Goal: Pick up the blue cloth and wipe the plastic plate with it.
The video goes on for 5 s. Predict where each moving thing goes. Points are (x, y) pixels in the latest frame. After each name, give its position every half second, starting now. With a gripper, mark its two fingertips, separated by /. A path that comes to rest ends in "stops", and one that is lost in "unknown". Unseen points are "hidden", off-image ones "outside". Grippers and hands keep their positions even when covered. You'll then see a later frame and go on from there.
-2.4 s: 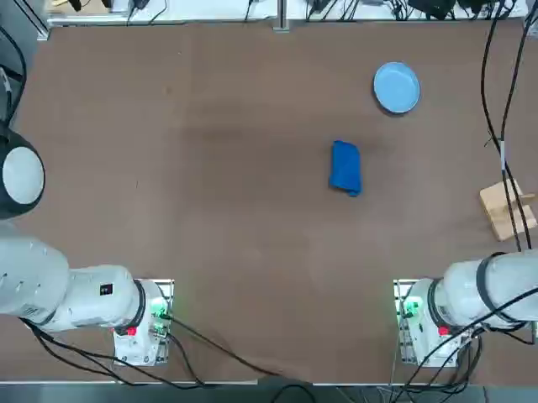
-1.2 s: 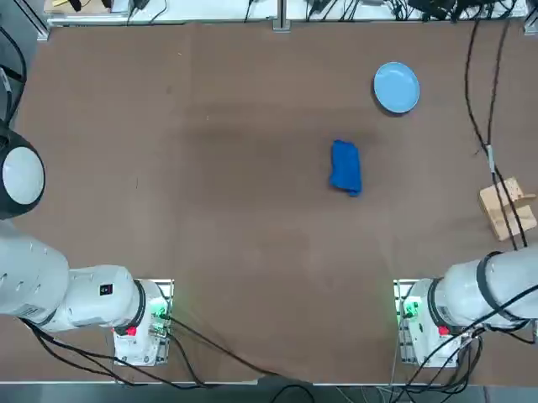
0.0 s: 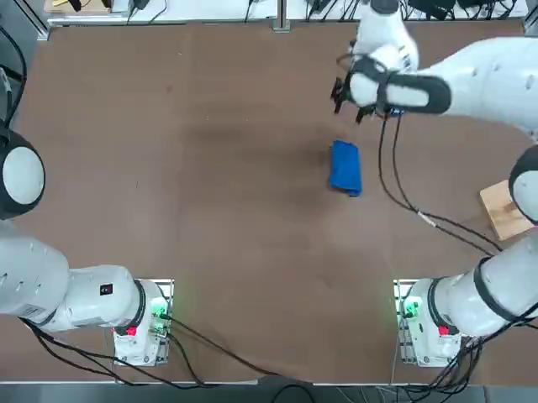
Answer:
blue cloth: (346, 168) (346, 168) (346, 168) (346, 168) (346, 168) (346, 168) (346, 166) (350, 155) (359, 136) (377, 106) (396, 90)
right gripper: (336, 113)/(358, 123) (332, 137)/(354, 145) (329, 151)/(352, 157) (330, 156)/(350, 161) (332, 160)/(349, 163) (335, 162)/(347, 164) (340, 159)/(345, 160) (346, 145)/(351, 146) (357, 120)/(362, 122) (376, 86)/(381, 87) (396, 70)/(400, 71)

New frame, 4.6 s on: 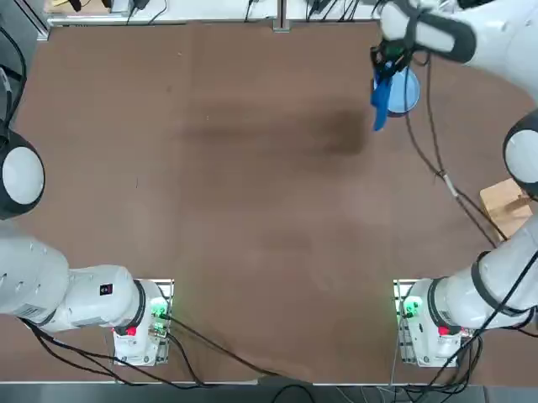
blue cloth: (382, 98) (400, 87) (411, 85) (412, 87) (411, 89) (410, 91) (409, 92) (409, 92) (407, 92) (402, 91) (396, 89)
right gripper: (381, 77)/(386, 78) (401, 67)/(405, 68) (411, 65)/(415, 66) (411, 70)/(415, 71) (408, 75)/(413, 76) (405, 81)/(410, 82) (403, 84)/(408, 85) (403, 84)/(408, 85) (401, 85)/(406, 86) (395, 83)/(400, 84) (390, 81)/(395, 83)

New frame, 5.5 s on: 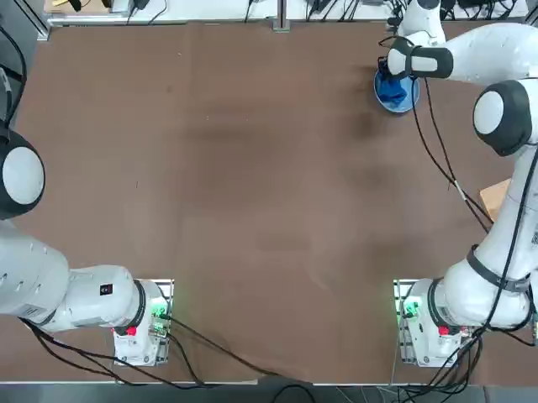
blue cloth: (391, 87) (398, 86) (404, 87) (403, 92) (397, 92) (391, 90) (391, 89) (393, 88) (395, 88) (397, 87) (399, 86)
right gripper: (384, 80)/(389, 81) (391, 79)/(396, 81) (396, 81)/(401, 82) (395, 85)/(400, 86) (389, 86)/(394, 88) (382, 84)/(387, 85) (382, 83)/(387, 84) (385, 82)/(390, 84) (387, 82)/(392, 83) (389, 81)/(394, 83) (391, 81)/(396, 82)

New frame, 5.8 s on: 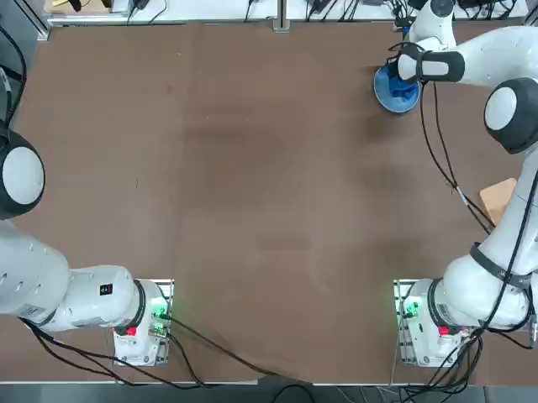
blue cloth: (403, 85) (403, 87) (403, 91) (401, 94) (394, 92) (392, 88) (397, 83) (402, 87) (403, 92) (396, 92) (394, 89)

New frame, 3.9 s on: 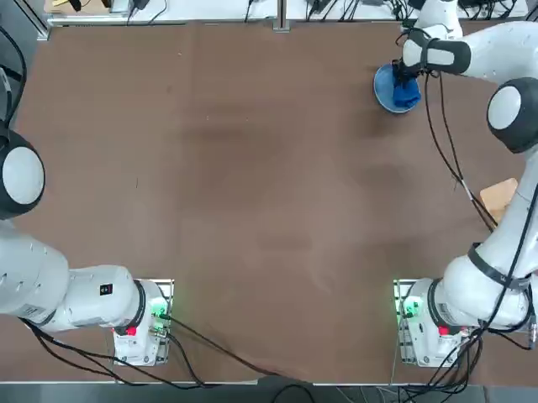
blue cloth: (406, 91) (397, 92) (393, 89) (400, 90) (407, 91) (399, 84) (392, 75) (381, 76) (367, 91) (355, 110) (350, 139)
right gripper: (399, 82)/(404, 84) (391, 85)/(396, 87) (388, 81)/(393, 82) (395, 81)/(400, 82) (403, 81)/(408, 82) (396, 68)/(401, 70) (392, 55)/(397, 57) (383, 55)/(388, 57) (366, 69)/(371, 70) (353, 87)/(358, 88) (348, 117)/(353, 118)

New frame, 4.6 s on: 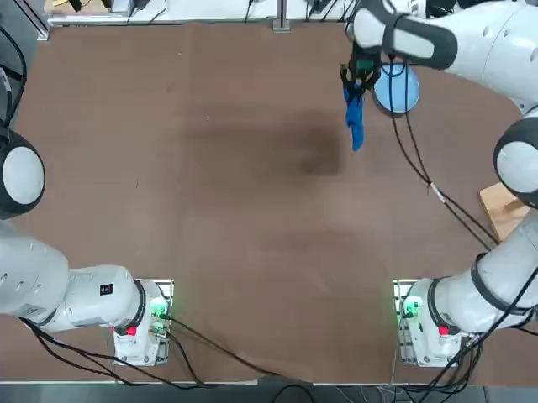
blue cloth: (355, 118) (349, 145) (349, 151) (344, 155) stops
right gripper: (352, 95)/(357, 96) (346, 124)/(351, 125) (346, 130)/(351, 130) (342, 129)/(357, 130) (352, 111)/(375, 112) (382, 88)/(406, 86) (408, 64)/(433, 62) (435, 29)/(465, 27) (456, 12)/(488, 15) (461, 16)/(492, 18) (464, 18)/(496, 20)

